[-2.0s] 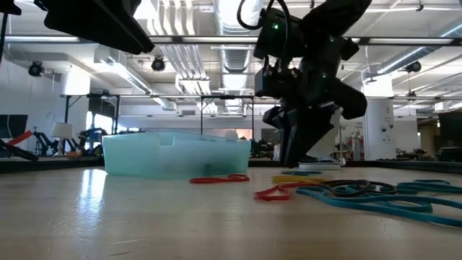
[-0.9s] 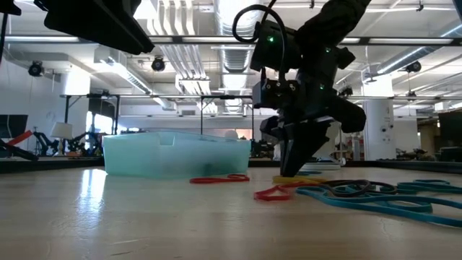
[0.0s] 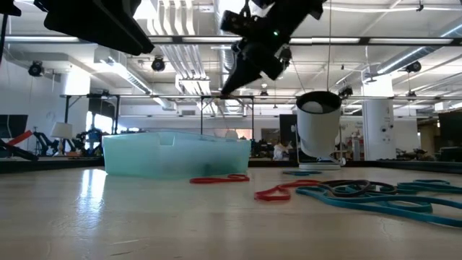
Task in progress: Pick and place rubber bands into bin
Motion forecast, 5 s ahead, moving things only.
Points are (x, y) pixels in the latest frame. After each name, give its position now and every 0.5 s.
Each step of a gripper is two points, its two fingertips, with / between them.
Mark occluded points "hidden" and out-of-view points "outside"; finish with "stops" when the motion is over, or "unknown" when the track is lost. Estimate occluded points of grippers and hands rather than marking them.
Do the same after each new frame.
robot's left gripper: (153, 49)/(143, 49) (153, 50)/(143, 50) (152, 50)/(143, 51) (151, 53)/(142, 54) (155, 48)/(146, 48) (152, 62)/(142, 63) stops
robot's right gripper: (225, 94)/(225, 94) (217, 99)/(217, 99) (213, 112)/(213, 112) (239, 120)/(237, 121) (306, 123)/(299, 127) (341, 98)/(337, 101) (414, 129)/(405, 134) (416, 160)/(407, 163) (409, 186)/(398, 188) (408, 185)/(408, 185) (397, 131)/(397, 131)

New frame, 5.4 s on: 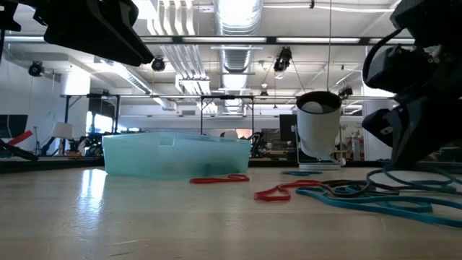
teal rubber band: (421, 179) (421, 186) (421, 186) (419, 184) (416, 172) (392, 141) (336, 100) (287, 71) (242, 76) (216, 114) hidden
robot's right gripper: (398, 167)/(398, 167) (395, 183)/(395, 183) (396, 182)/(393, 182) (394, 183)/(393, 183) (380, 166)/(380, 166) (353, 104)/(353, 104) (286, 19)/(286, 19) (258, 17)/(258, 17) (236, 45)/(236, 45) (207, 92)/(207, 92) (220, 123)/(220, 123)

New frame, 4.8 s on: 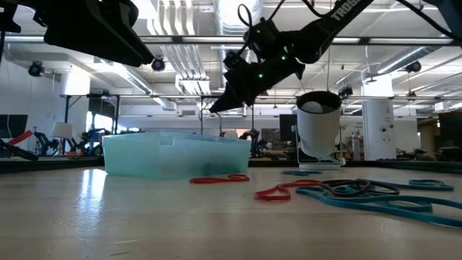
teal rubber band: (397, 187) (397, 187) (397, 187) (397, 187) (397, 187) (397, 187) (397, 187) (392, 178) (386, 168) (392, 180) (393, 184)
black rubber band: (359, 188) (359, 188) (359, 188) (359, 188) (359, 188) (359, 188) (359, 188) (360, 185) (361, 182) (372, 187) (374, 188)
robot's left gripper: (153, 60)/(143, 61) (153, 60)/(143, 61) (153, 59)/(144, 60) (175, 65)/(165, 64) (224, 97)/(217, 98) (223, 102)/(217, 104) (221, 105)/(214, 107) (220, 106)/(213, 108) (218, 107)/(211, 110) stops
robot's right gripper: (210, 111)/(210, 111) (221, 128)/(223, 129) (235, 118)/(234, 122) (320, 90)/(308, 98) (390, 117)/(375, 124) (386, 150)/(372, 155) (368, 185)/(355, 186) (367, 185)/(367, 185) (357, 144)/(357, 144) (363, 156)/(363, 156) (360, 178)/(360, 178)

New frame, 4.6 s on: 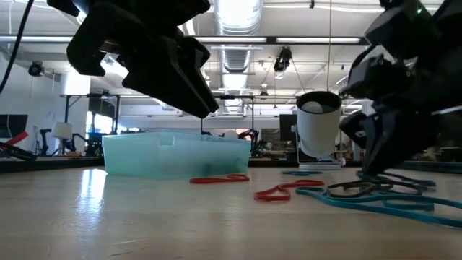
robot's right gripper: (367, 173)/(367, 173) (362, 181)/(361, 181) (362, 182)/(358, 182) (359, 180)/(359, 180) (358, 178)/(356, 178) (366, 182)/(359, 181) (381, 172)/(372, 174) (398, 181)/(389, 183) (405, 181)/(395, 183) (399, 198)/(391, 197) (378, 193)/(376, 191)

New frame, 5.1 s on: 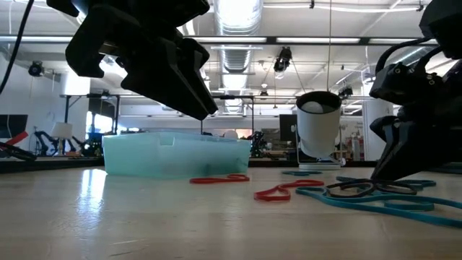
teal rubber band: (386, 183) (359, 168) (332, 152) (291, 115) (273, 58) (249, 49) (227, 63) (191, 103) hidden hidden hidden
robot's left gripper: (215, 111)/(207, 114) (215, 111)/(207, 114) (214, 111)/(207, 114) (206, 105)/(199, 108) (179, 96)/(172, 99) (176, 56)/(174, 60) (166, 58)/(164, 62) (156, 59)/(152, 64) (151, 59)/(146, 64) (152, 58)/(147, 63) (161, 52)/(155, 54)
robot's right gripper: (377, 192)/(376, 191) (358, 176)/(358, 176) (326, 136)/(326, 136) (295, 69)/(295, 69) (284, 11)/(284, 11) (258, 8)/(258, 8) (227, 29)/(227, 29) (202, 69)/(202, 69) (211, 92)/(211, 92) (214, 97)/(215, 100) (256, 114)/(251, 120)

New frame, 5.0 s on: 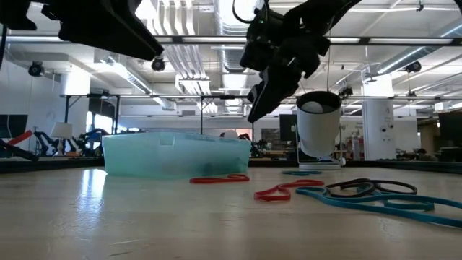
robot's left gripper: (161, 52)/(155, 54) (190, 71)/(182, 72) (226, 110)/(224, 113) (241, 149)/(241, 155) (239, 152)/(242, 158) (235, 165)/(236, 174) (238, 176)/(237, 184) (231, 176)/(225, 182) (246, 163)/(245, 167) (231, 181)/(232, 183) (233, 181)/(233, 184)
robot's right gripper: (256, 114)/(251, 120) (294, 123)/(285, 129) (328, 93)/(316, 98) (382, 20)/(369, 27) (399, 4)/(385, 10) (400, 2)/(386, 9) (400, 3)/(386, 10) (401, 8)/(387, 14) (401, 10)/(388, 17) stops

